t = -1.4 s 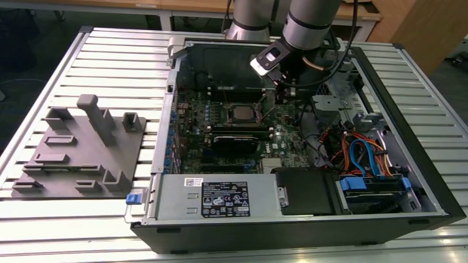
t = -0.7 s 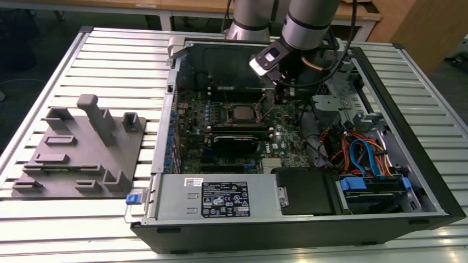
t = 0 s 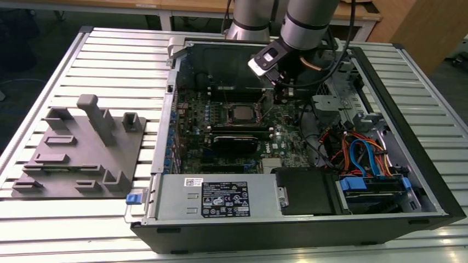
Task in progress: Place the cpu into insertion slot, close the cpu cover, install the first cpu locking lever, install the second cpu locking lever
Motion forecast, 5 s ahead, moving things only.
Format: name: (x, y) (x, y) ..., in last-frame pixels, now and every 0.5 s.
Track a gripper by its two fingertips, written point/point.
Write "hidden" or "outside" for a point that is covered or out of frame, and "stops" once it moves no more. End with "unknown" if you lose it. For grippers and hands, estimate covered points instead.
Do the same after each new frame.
gripper: (275, 107)/(275, 107) (274, 107)/(274, 107) (273, 107)/(273, 107) (272, 107)/(272, 107) (272, 107)/(272, 107) (272, 107)/(272, 107) (271, 107)/(271, 107) (269, 107)/(269, 107) (267, 107)/(267, 107) stops

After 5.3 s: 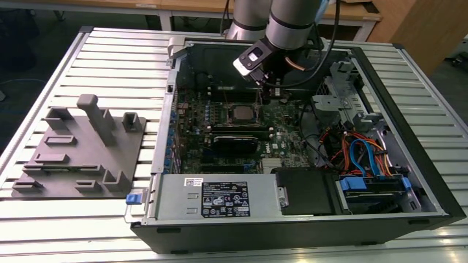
metal cpu locking lever: (260, 110) (260, 110) (259, 110) (259, 110) (259, 110) (257, 111) (255, 111) (250, 113) (247, 115) (245, 117) (244, 119)
gripper: (264, 108)/(264, 107) (262, 108)/(262, 107) (262, 108)/(262, 107) (262, 108)/(262, 107) (262, 108)/(262, 107) (261, 108)/(261, 107) (256, 109)/(256, 109) (248, 110)/(248, 110) (241, 112)/(241, 112) (236, 114)/(236, 113) (235, 116)/(235, 115)

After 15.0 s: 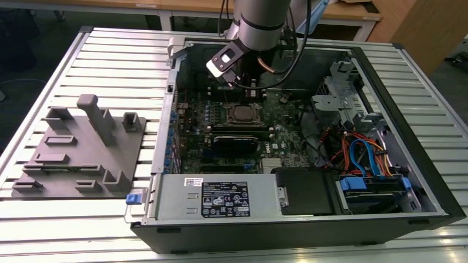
gripper: (243, 108)/(243, 108) (243, 108)/(243, 108) (243, 108)/(243, 108) (244, 107)/(244, 106) (244, 105)/(244, 104) (244, 102)/(244, 102) (244, 100)/(244, 100) (242, 100)/(242, 100) stops

